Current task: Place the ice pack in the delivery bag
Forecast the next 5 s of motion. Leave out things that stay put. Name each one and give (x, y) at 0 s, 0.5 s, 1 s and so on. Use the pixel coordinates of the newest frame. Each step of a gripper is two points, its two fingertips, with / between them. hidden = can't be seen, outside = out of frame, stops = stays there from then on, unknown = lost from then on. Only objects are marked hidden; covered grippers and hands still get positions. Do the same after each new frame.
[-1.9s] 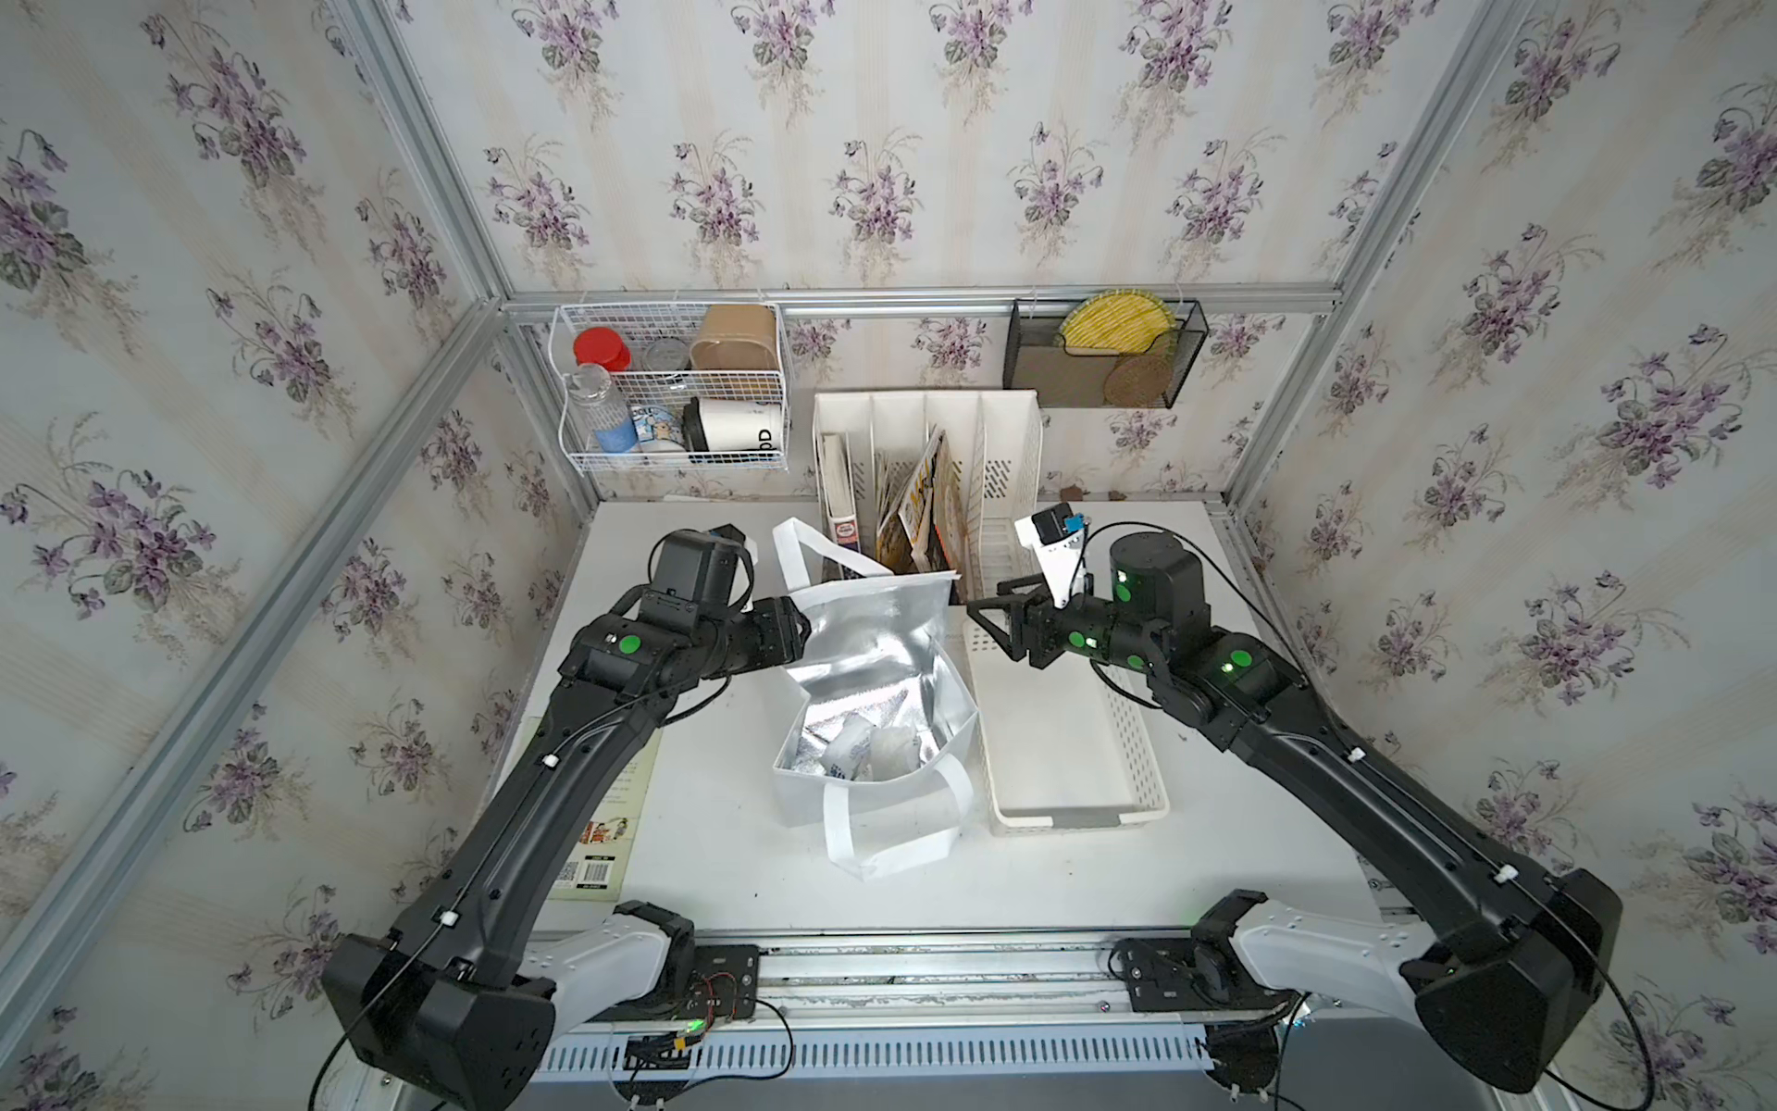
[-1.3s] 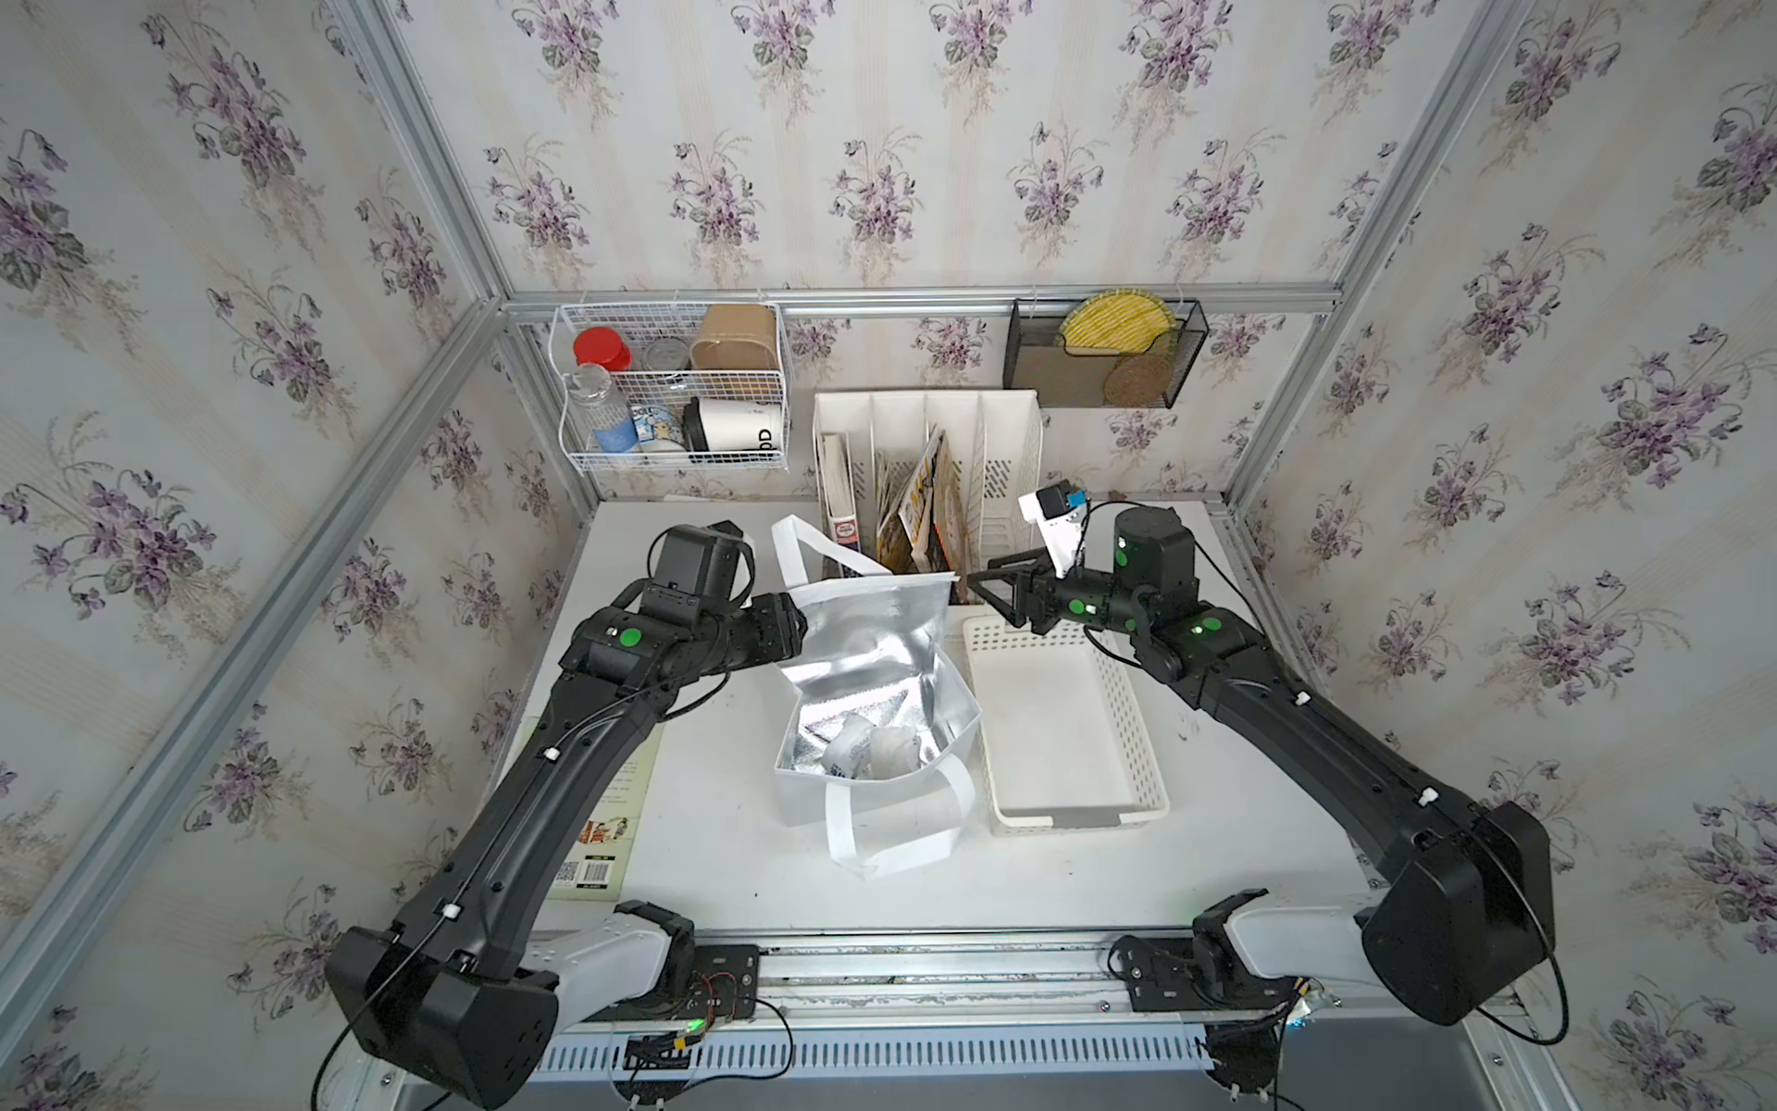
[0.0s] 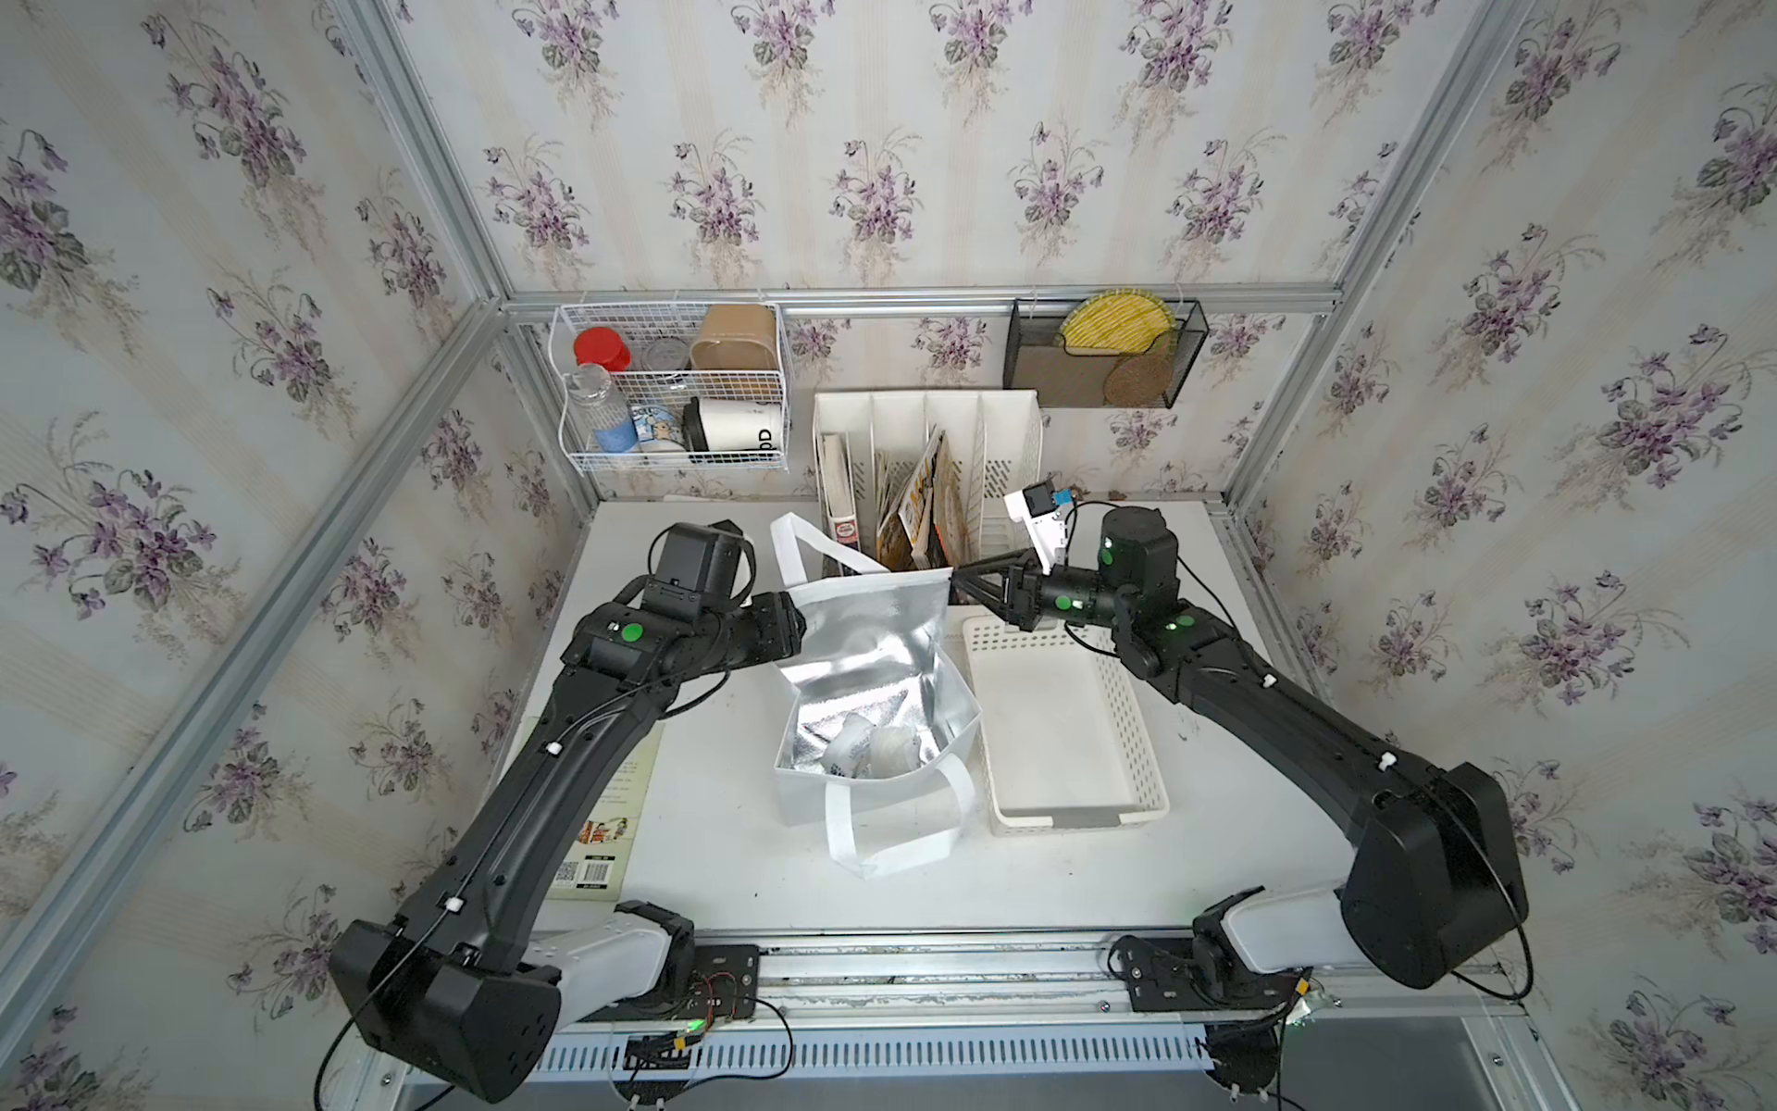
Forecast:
white adhesive backing strip: (872, 583) (872, 583) (872, 583) (872, 583) (870, 583) (869, 582) (870, 580) (871, 580) (872, 580) (883, 535) (894, 489)
robot's right gripper: (953, 577)/(960, 572) (954, 577)/(956, 575) (961, 575)/(962, 574) (955, 579)/(972, 566) (945, 580)/(955, 572) (946, 579)/(949, 577) (949, 579)/(950, 578) (954, 573)/(956, 572) (953, 565)/(955, 565) (943, 532)/(945, 532) (930, 475)/(931, 475)

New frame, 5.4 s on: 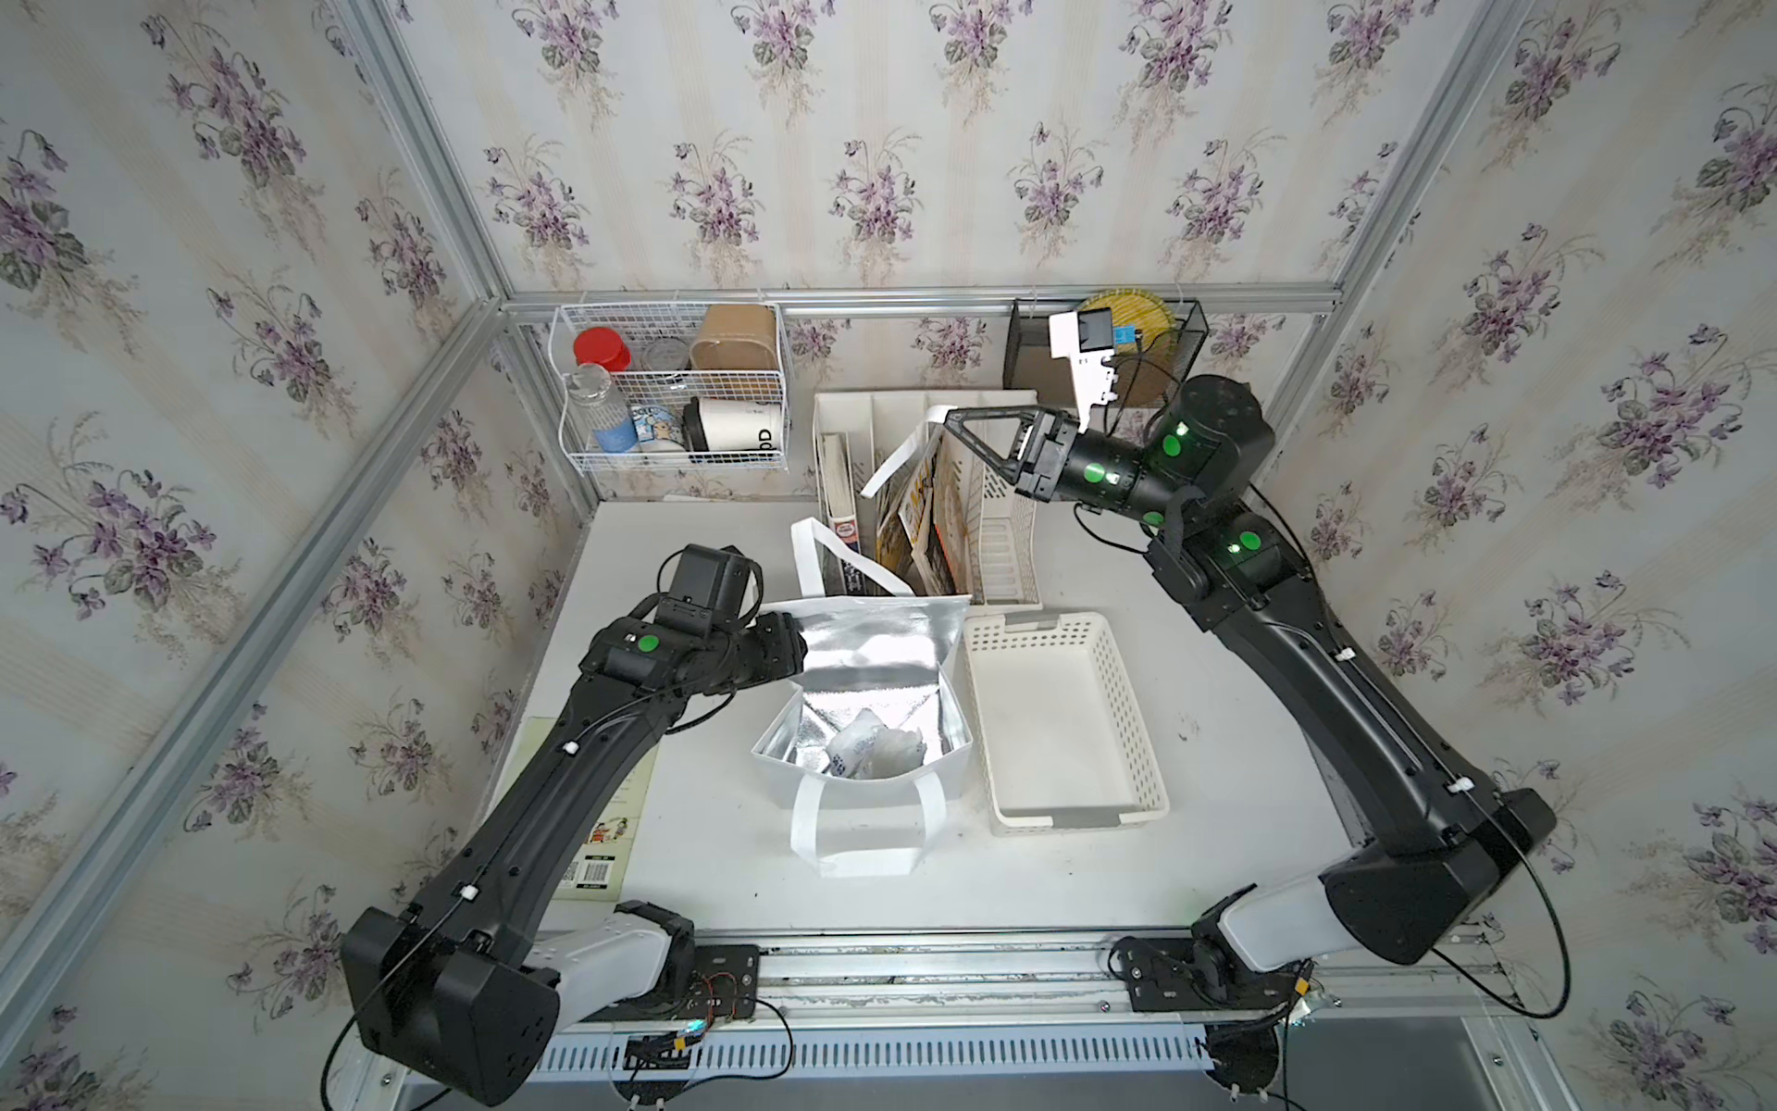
white insulated delivery bag: (866, 711) (865, 711) (865, 718) (866, 717) (866, 711) (866, 713) (865, 707) (863, 688) (861, 670) stops
white adhesive backing strip: (902, 453) (1008, 518) (1066, 642) (1065, 693) (1049, 703) (1049, 703) (1049, 703) hidden hidden hidden hidden
robot's left gripper: (761, 658)/(803, 646) (754, 649)/(796, 636) (748, 667)/(791, 653) (744, 677)/(789, 665) (730, 678)/(777, 667) (717, 705)/(763, 693) (717, 702)/(761, 692) (719, 706)/(766, 703) (739, 702)/(785, 709) (755, 689)/(795, 694) (784, 673)/(811, 676)
robot's right gripper: (949, 418)/(949, 418) (1082, 548)/(1084, 548) (1107, 675)/(1109, 676) (1100, 695)/(1102, 696) (1079, 697)/(1113, 708) (1047, 717)/(1078, 699) (955, 804)/(985, 747) (923, 754)/(945, 724) (948, 681)/(951, 679) (949, 669)/(951, 667) (945, 664)/(947, 662)

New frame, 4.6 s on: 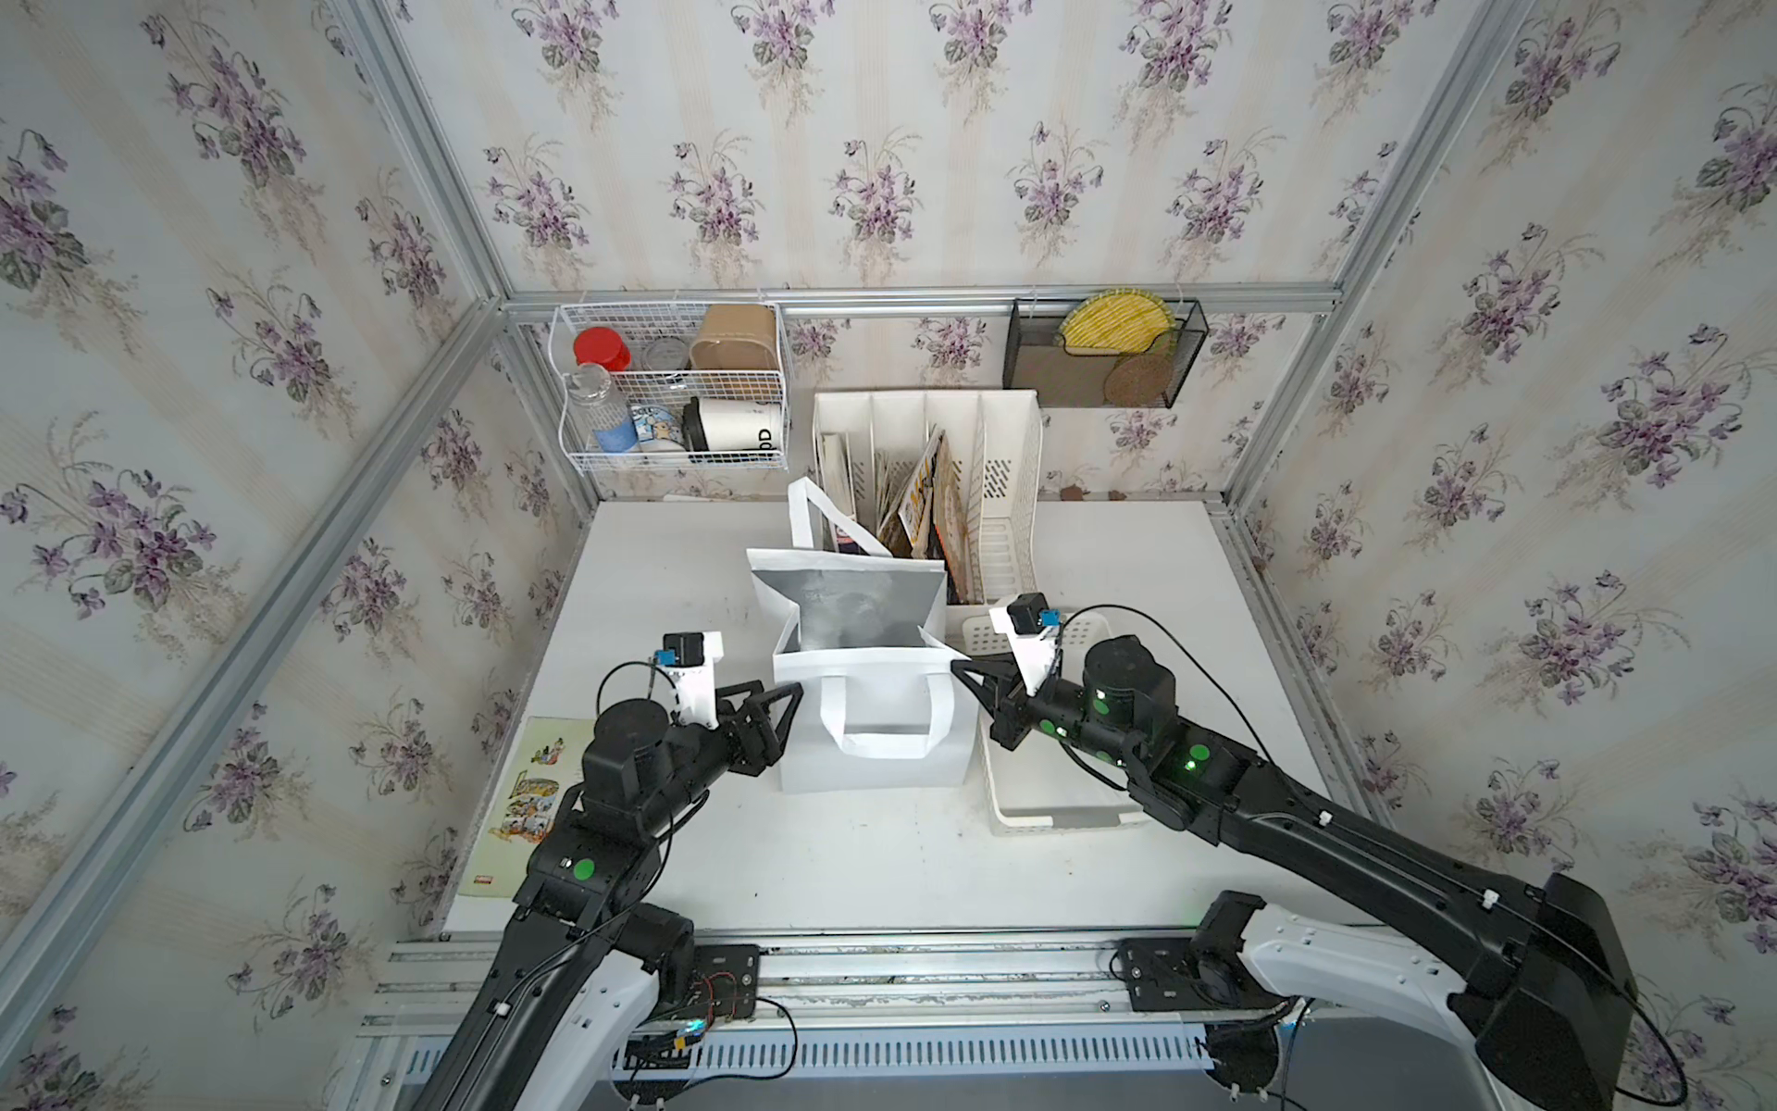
robot's left gripper: (764, 686)/(801, 689) (790, 672)/(809, 674) (824, 686)/(825, 686) (826, 710)/(827, 711) (815, 710)/(816, 710) stops
robot's right gripper: (953, 665)/(955, 662) (944, 661)/(946, 659) (950, 638)/(952, 637) (933, 625)/(936, 623) (936, 641)/(959, 629) (972, 632)/(1017, 626) (900, 658)/(937, 652) (842, 725)/(883, 713) (854, 747)/(872, 742) (861, 752)/(864, 751) (874, 758)/(877, 758)

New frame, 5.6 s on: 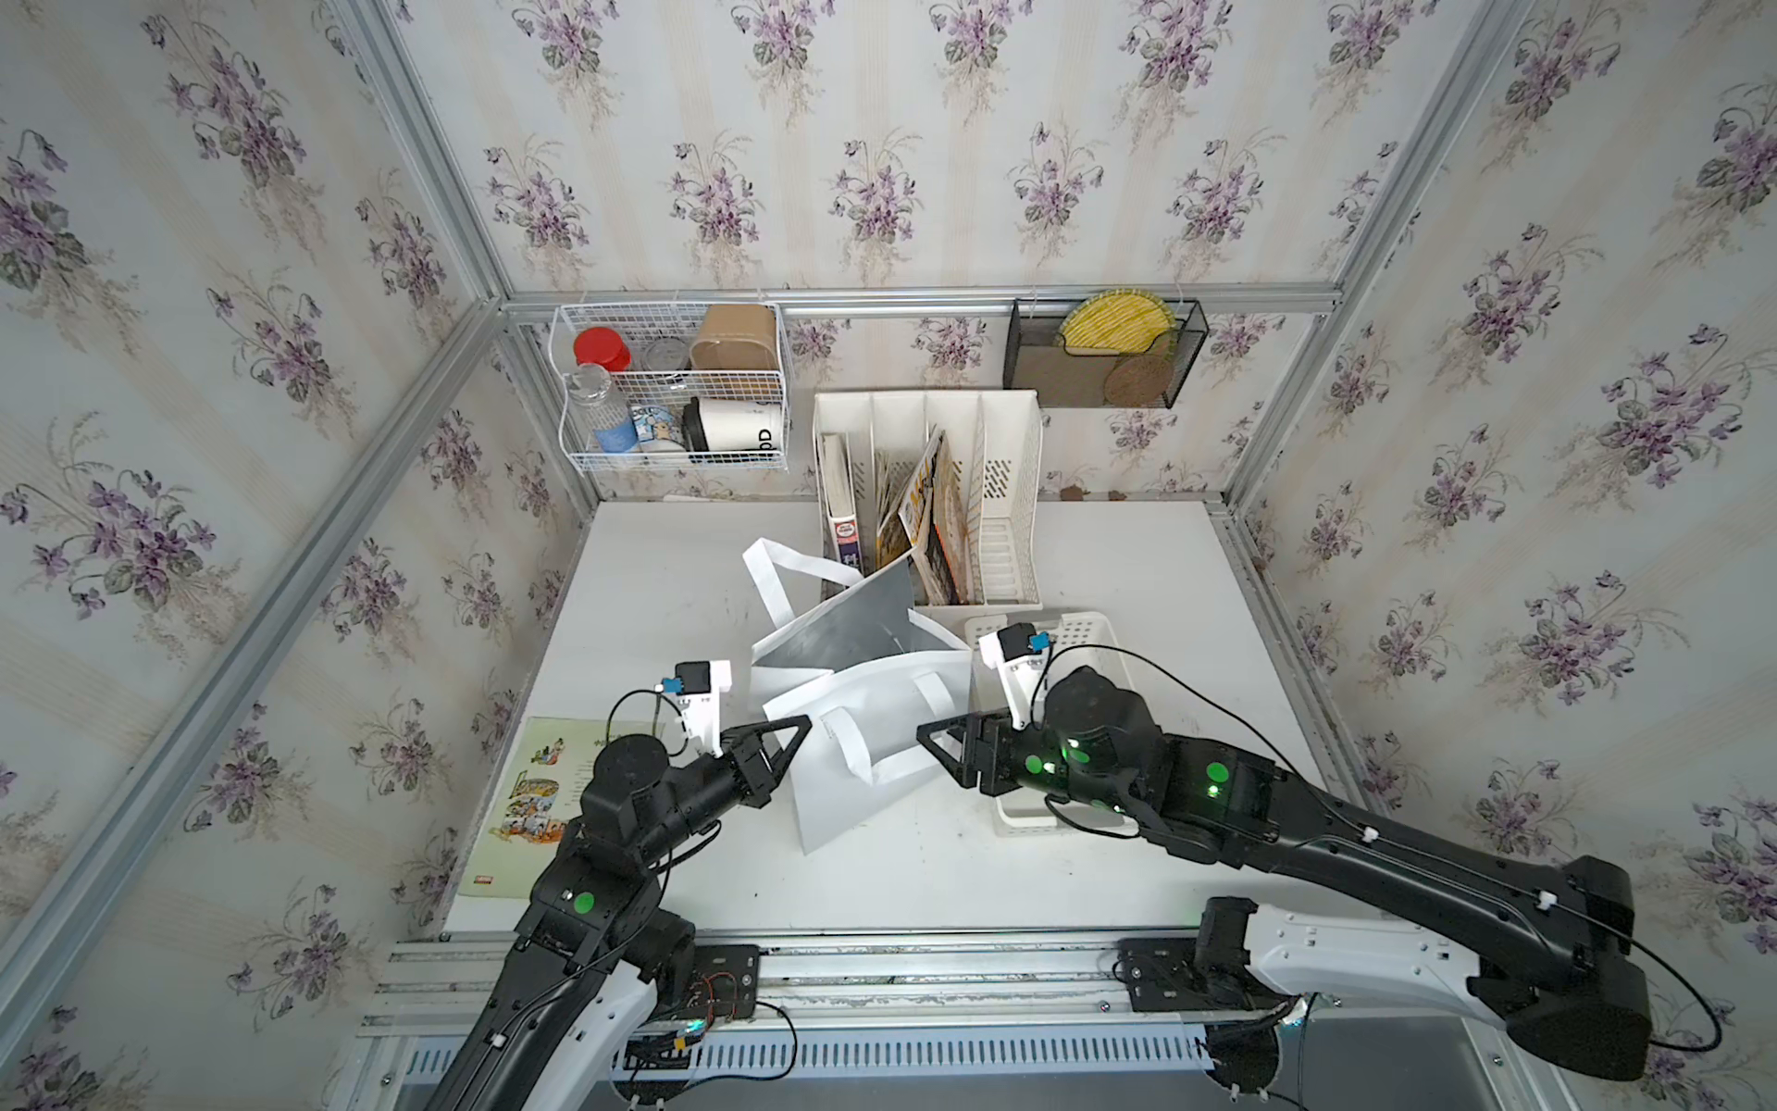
robot's left gripper: (807, 721)/(808, 721) (806, 725)/(807, 725) (806, 726)/(807, 726) (806, 727)/(807, 727) (807, 725)/(808, 725) (808, 724)/(809, 724) (805, 727)/(805, 727) (801, 725)/(805, 725) (785, 747)/(805, 751) (794, 760)/(804, 763) (800, 738)/(801, 738)
robot's right gripper: (919, 731)/(949, 726) (907, 628)/(952, 646) (833, 606)/(858, 629) (782, 606)/(808, 632) (778, 606)/(805, 637) (775, 606)/(800, 637) (779, 612)/(800, 638) (796, 631)/(797, 632) (796, 630)/(798, 633) (796, 631)/(797, 634) (787, 645)/(789, 648)

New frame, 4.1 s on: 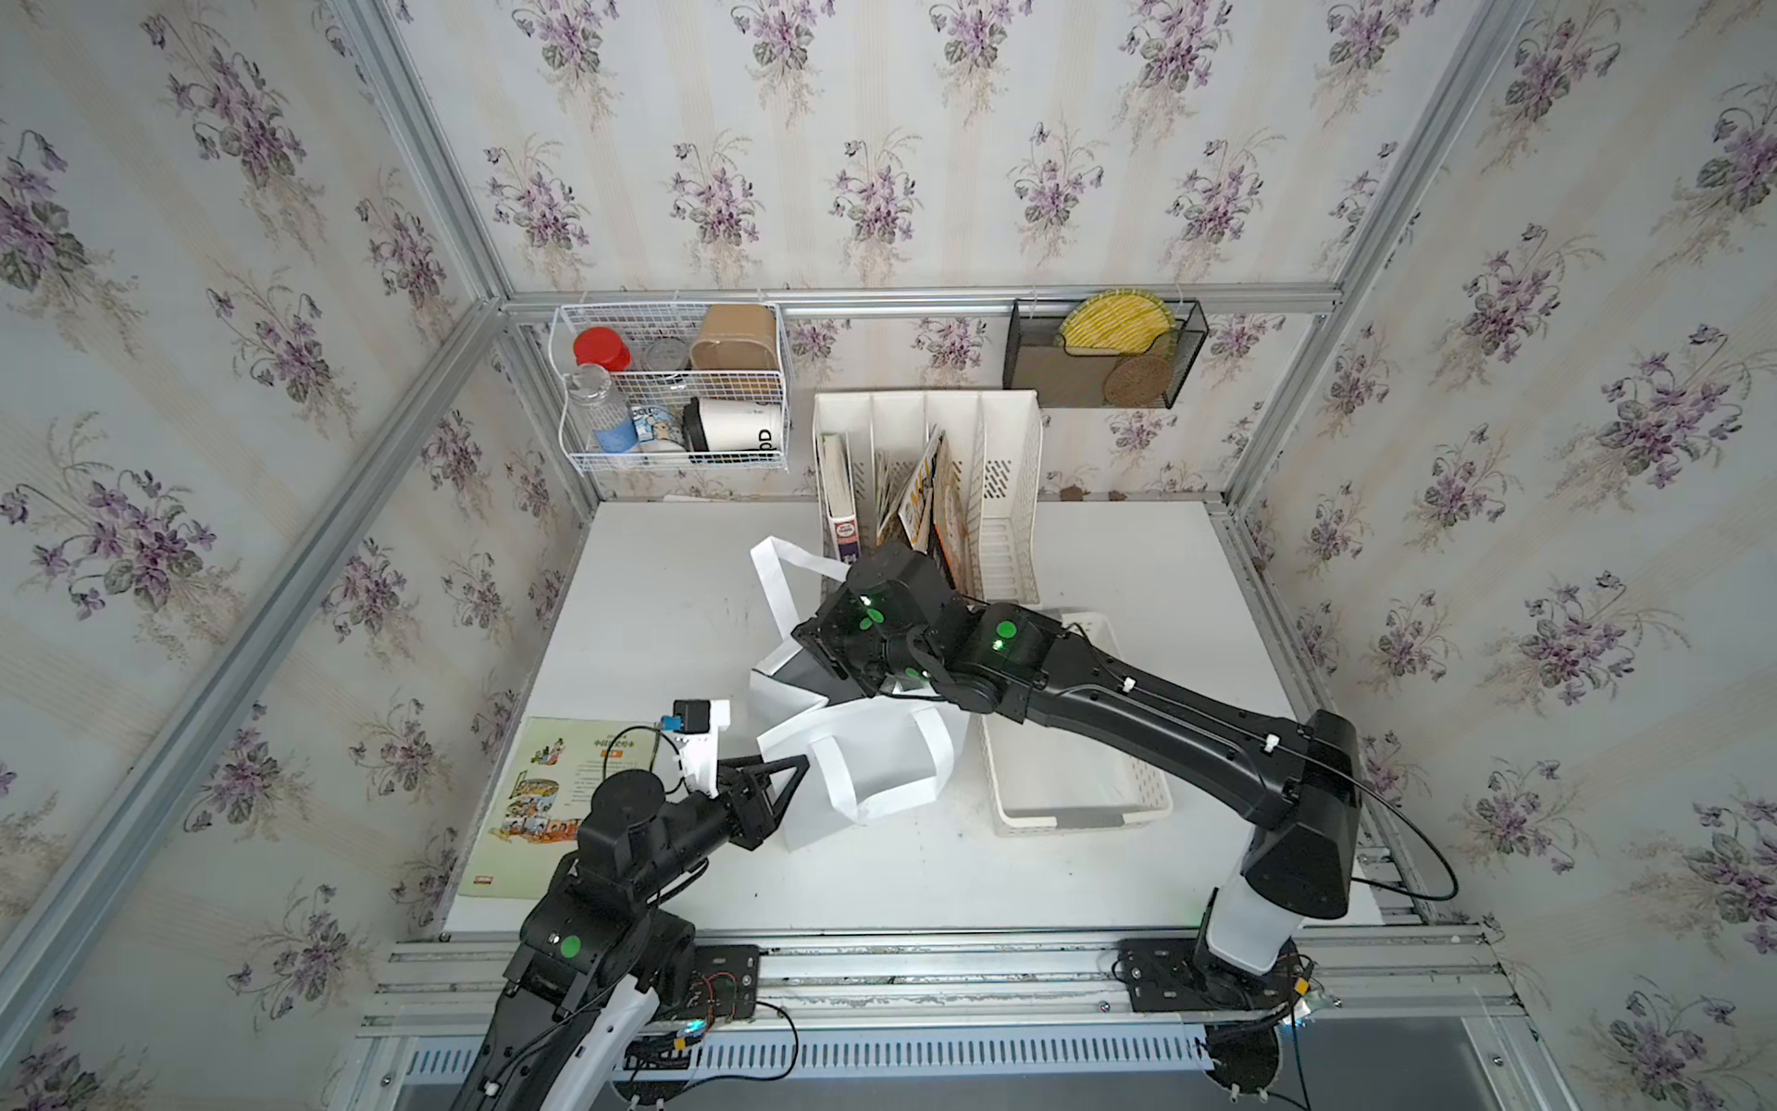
robot's left gripper: (785, 756)/(806, 760) (797, 756)/(802, 756) (798, 735)/(800, 735) (791, 726)/(792, 726) (783, 715)/(793, 711) (785, 710)/(791, 707) (782, 710)/(788, 707) (785, 713)/(790, 710) (767, 733)/(779, 727) (741, 739)/(747, 737) (729, 741)/(745, 733)
robot's right gripper: (796, 630)/(798, 633) (794, 633)/(796, 636) (787, 649)/(790, 652) (793, 663)/(795, 665) (797, 672)/(799, 674) (796, 674)/(798, 676) (793, 680)/(796, 682) (789, 685)/(791, 687) (784, 687)/(786, 690) stops

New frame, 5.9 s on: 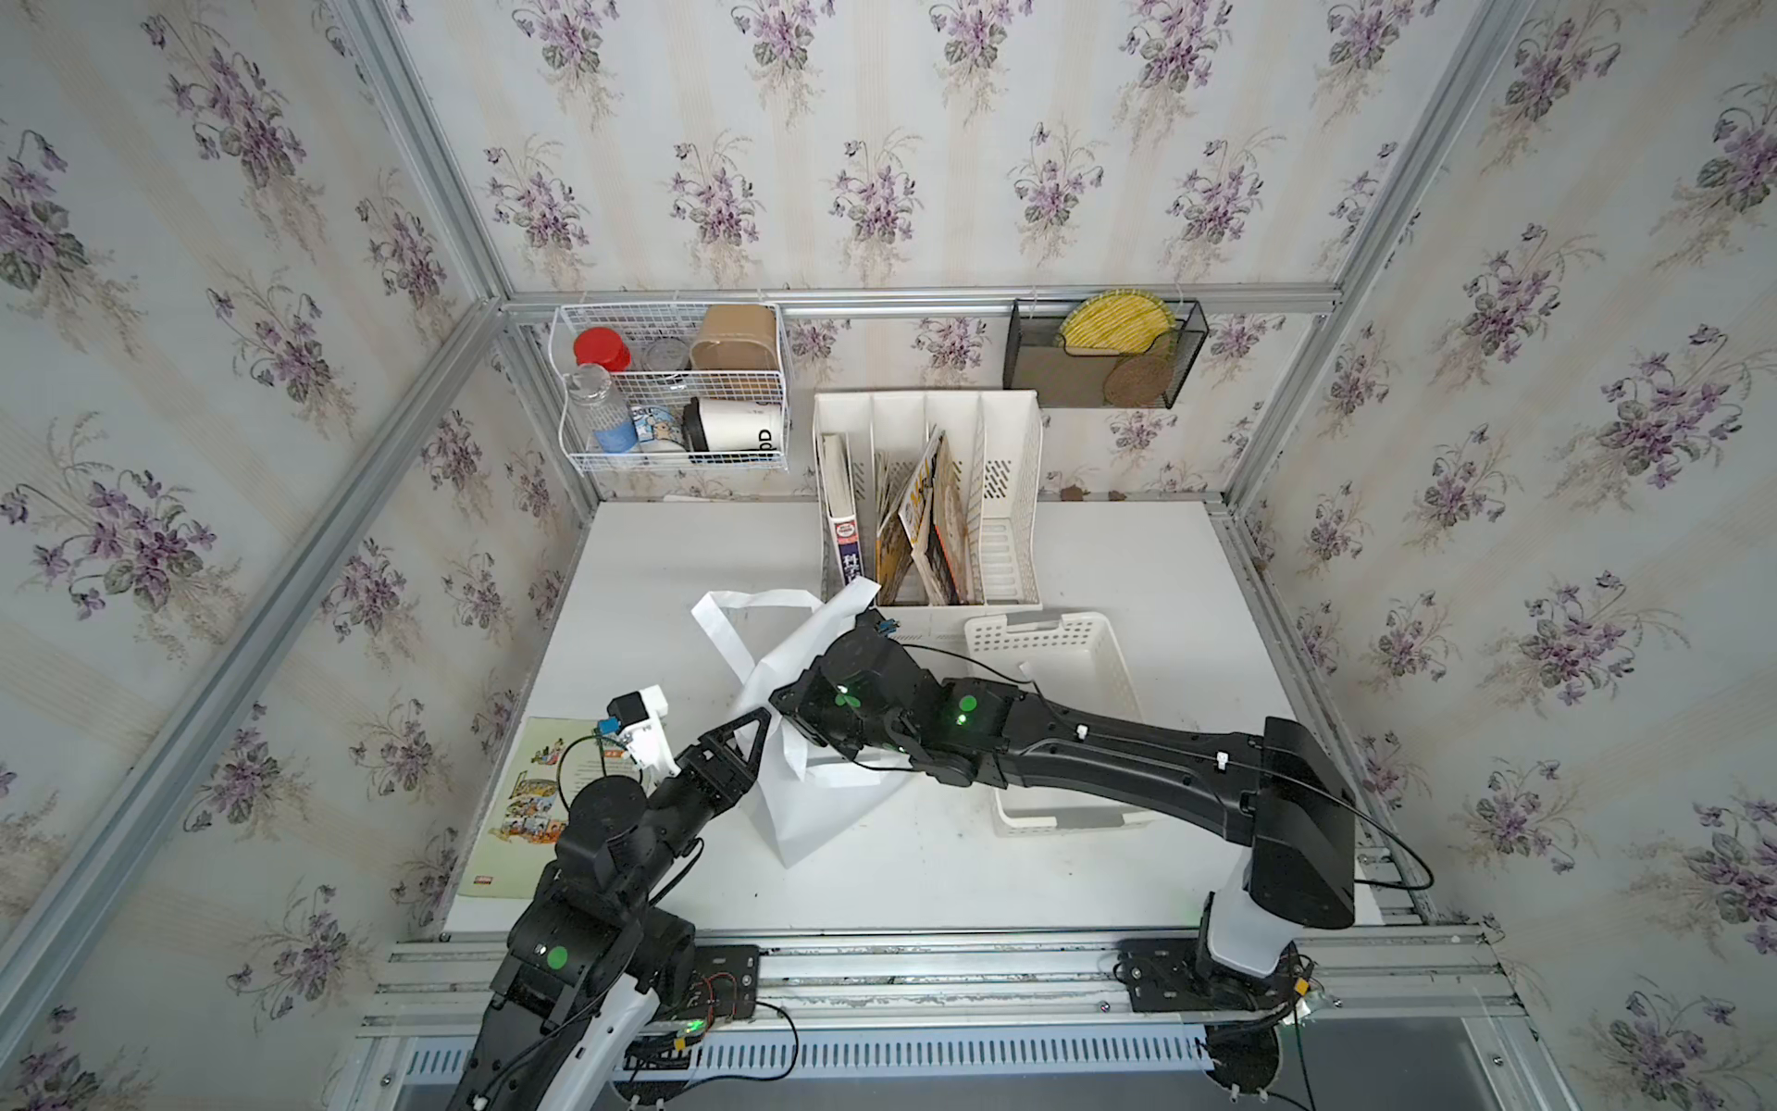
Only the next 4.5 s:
robot's left gripper: (746, 726)/(766, 712) (753, 723)/(762, 715) (765, 719)/(766, 718) (761, 718)/(762, 717) (762, 717)/(763, 716) (764, 720)/(765, 719) (770, 718)/(771, 717) (785, 712)/(786, 711) (789, 720)/(790, 719) (784, 727)/(785, 727)
robot's right gripper: (772, 700)/(774, 703) (769, 705)/(771, 707) (776, 705)/(780, 708) (824, 679)/(857, 681) (921, 698)/(978, 667) (900, 682)/(933, 662) (880, 646)/(886, 644) (872, 619)/(875, 619) (886, 613)/(897, 612) (905, 635)/(922, 634)

